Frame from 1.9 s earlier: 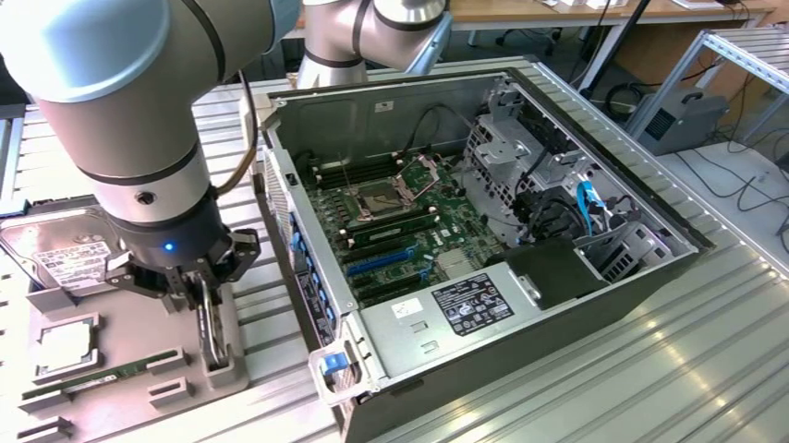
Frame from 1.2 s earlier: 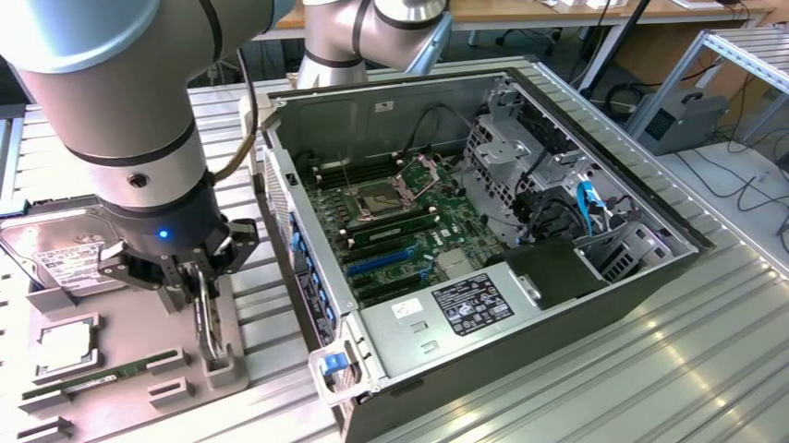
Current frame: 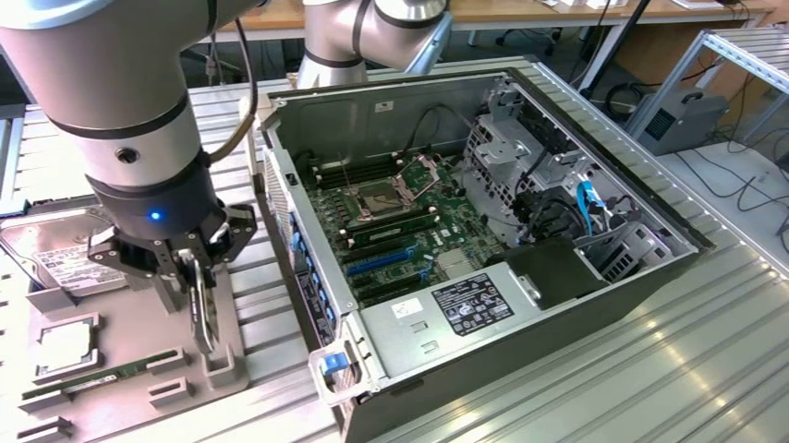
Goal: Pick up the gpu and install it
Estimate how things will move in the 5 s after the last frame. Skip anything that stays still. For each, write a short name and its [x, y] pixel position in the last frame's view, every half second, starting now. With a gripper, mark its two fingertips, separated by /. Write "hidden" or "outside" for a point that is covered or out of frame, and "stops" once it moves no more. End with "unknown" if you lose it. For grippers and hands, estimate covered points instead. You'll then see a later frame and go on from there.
graphics card with black fan: [201, 298] [199, 295] [198, 291] [195, 286] [193, 281] [191, 274] [188, 268] [186, 262] [184, 256] [182, 250] [180, 244]
gripper: [210, 279]/[192, 283] [209, 276]/[191, 280] [208, 273]/[189, 276] [206, 269]/[188, 273] [205, 265]/[186, 269] [202, 257]/[183, 261] [201, 253]/[181, 257] [199, 248]/[179, 252] [194, 233]/[173, 237] [191, 227]/[170, 230] [189, 221]/[168, 225]

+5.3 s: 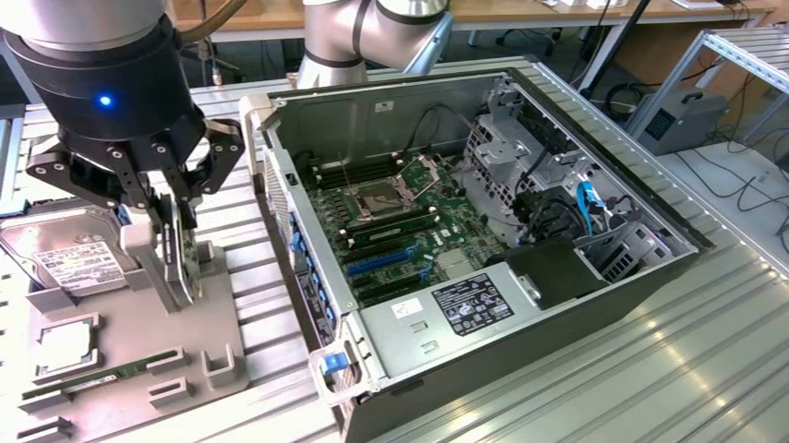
graphics card with black fan: [179, 240] [178, 234] [176, 228] [175, 221] [173, 210] [171, 196] [170, 184] [167, 165] [165, 143] [164, 131] [167, 126]
gripper: [189, 221]/[167, 224] [188, 218]/[166, 222] [187, 211]/[164, 215] [184, 201]/[162, 205] [182, 190]/[159, 193] [180, 173]/[156, 176] [179, 161]/[155, 164] [178, 144]/[153, 147] [174, 113]/[148, 115] [173, 94]/[147, 96] [173, 93]/[147, 95]

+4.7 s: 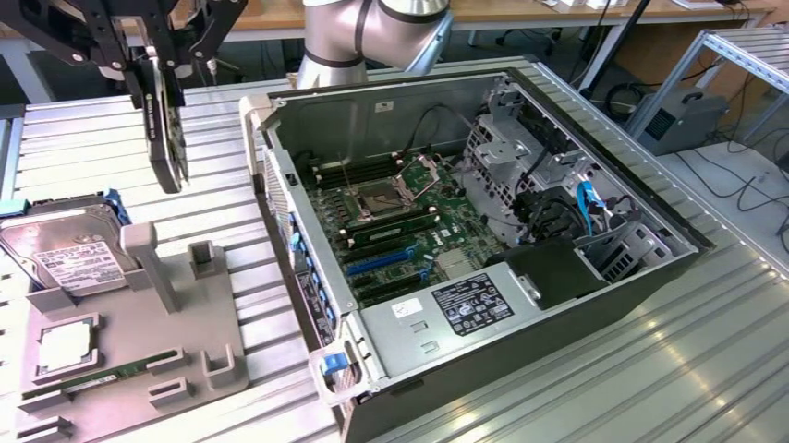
graphics card with black fan: [164, 127] [169, 126] [184, 123] [205, 120] [231, 116] [274, 111] [300, 107] [333, 103] [377, 98] [398, 106] [416, 110]
gripper: [173, 93]/[147, 95] [178, 93]/[152, 95] [194, 91]/[168, 93] [225, 87]/[201, 89] [242, 85]/[219, 87] [277, 81]/[255, 83] [300, 79]/[278, 80] [343, 75]/[323, 76] [389, 73]/[371, 74] [404, 86]/[386, 87] [418, 90]/[400, 91]

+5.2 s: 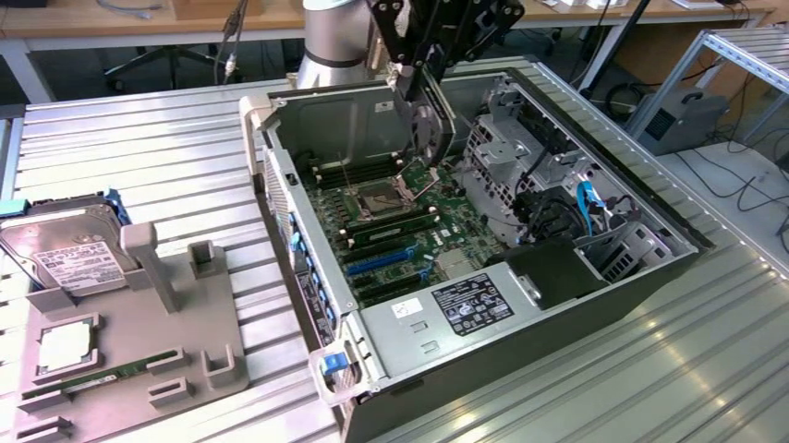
graphics card with black fan: [423, 111] [439, 109] [456, 108] [476, 107] [480, 108] [485, 110] [490, 115] [494, 119] stops
gripper: [425, 91]/[408, 92] [443, 91]/[426, 92] [462, 91]/[447, 92] [482, 91]/[467, 93] [490, 93]/[476, 95] [492, 94]/[478, 96] [494, 97]/[481, 99] [500, 106]/[486, 108] [502, 112]/[488, 115] [494, 116]/[481, 118] [498, 111]/[485, 113]

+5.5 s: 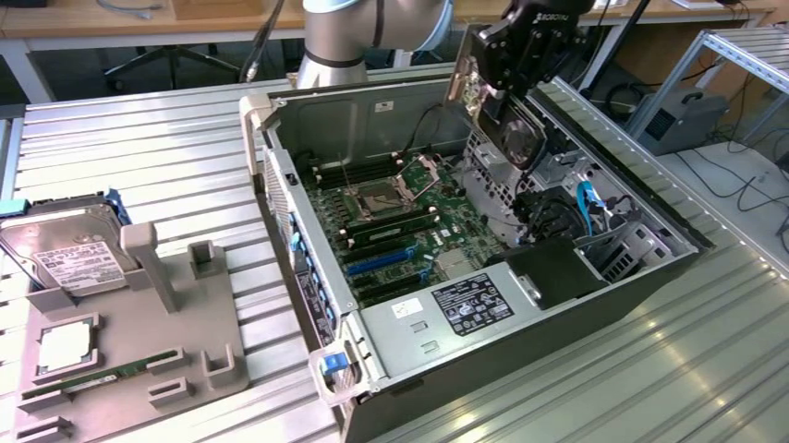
gripper: [509, 108]/[496, 110] [515, 107]/[503, 109] [518, 106]/[506, 108] [518, 106]/[506, 108] [518, 106]/[506, 108] [518, 106]/[507, 108] [518, 106]/[507, 109] [517, 105]/[508, 110] stops

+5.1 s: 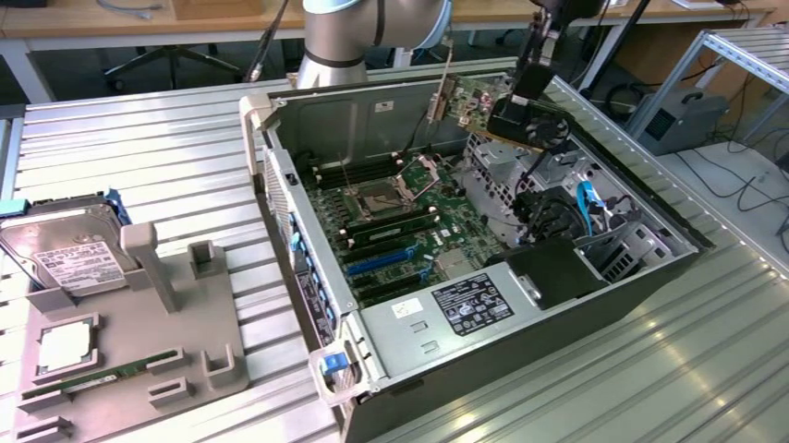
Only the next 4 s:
graphics card with black fan: [505, 113] [505, 114] [504, 115] [503, 117] [502, 118] [498, 120] [491, 122] [485, 125] [478, 127]
gripper: [515, 105]/[513, 113] [514, 106]/[515, 114] [514, 106]/[516, 115] [513, 106]/[518, 115] [513, 106]/[519, 115] [512, 107]/[520, 115] [495, 110]/[503, 119] [488, 112]/[495, 121] [483, 115]/[491, 124]

